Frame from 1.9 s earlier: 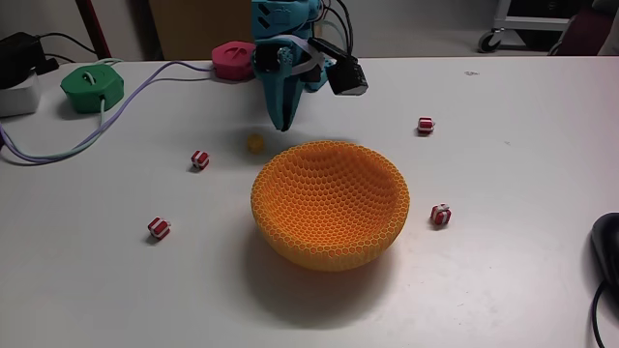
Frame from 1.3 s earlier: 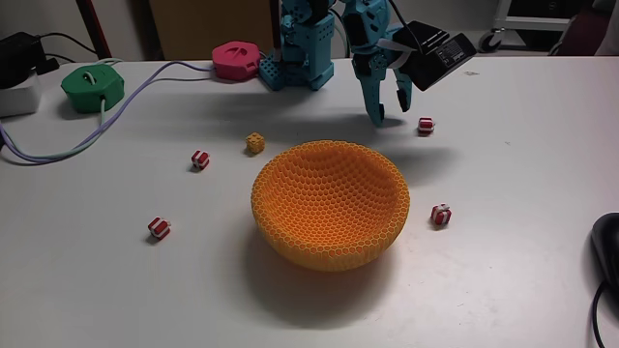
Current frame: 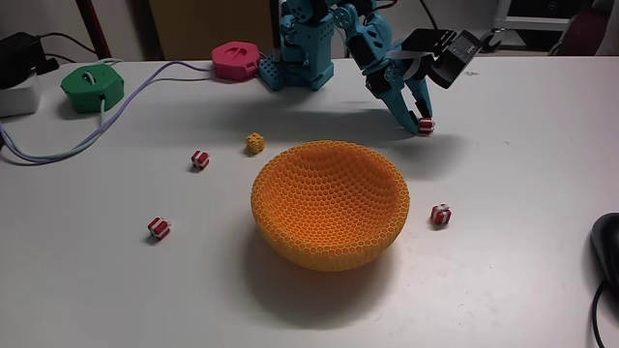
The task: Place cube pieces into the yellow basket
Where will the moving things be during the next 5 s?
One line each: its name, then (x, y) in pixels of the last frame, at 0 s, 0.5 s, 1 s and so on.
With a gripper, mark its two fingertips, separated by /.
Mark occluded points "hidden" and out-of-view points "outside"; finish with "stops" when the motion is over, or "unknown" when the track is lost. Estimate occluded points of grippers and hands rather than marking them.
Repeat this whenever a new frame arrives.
red and white cube: (426, 126) (423, 132) (410, 137) (369, 170) (334, 217) stops
red and white cube: (440, 215) (440, 215) (440, 215) (440, 215) (440, 215) (440, 215) (440, 215) (445, 210) (394, 201) (315, 207) (327, 228)
teal gripper: (414, 133)/(429, 119) (413, 139)/(426, 126) (401, 144)/(413, 133) (399, 149)/(406, 141) (425, 155)/(423, 148) (438, 204)/(434, 193) (444, 227)/(440, 212) (451, 222)/(446, 208) (403, 189)/(406, 180) (285, 143)/(322, 141) (206, 146)/(267, 155)

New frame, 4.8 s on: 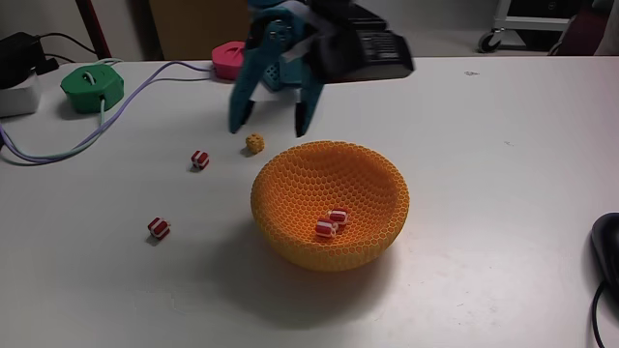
red and white cube: (159, 228) (159, 228) (159, 229) (194, 216) (279, 183) (321, 218) stops
teal gripper: (233, 133)/(300, 136) (165, 166)/(218, 182) (146, 208)/(187, 225) (184, 218)/(213, 226) (266, 188)/(291, 187) (265, 167)/(341, 174) (177, 132)/(234, 153) (164, 132)/(214, 156) (174, 139)/(215, 160) (176, 149)/(210, 164) (182, 150)/(202, 157)

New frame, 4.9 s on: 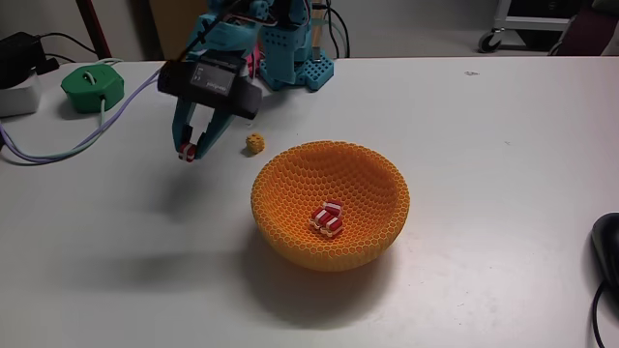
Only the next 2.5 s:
red and white cube: (188, 152) (230, 171) (273, 190) (315, 209) stops
teal gripper: (180, 152)/(197, 159) (191, 145)/(221, 151) (202, 138)/(246, 144) (213, 130)/(270, 137) (224, 139)/(267, 143) (235, 147)/(264, 149)

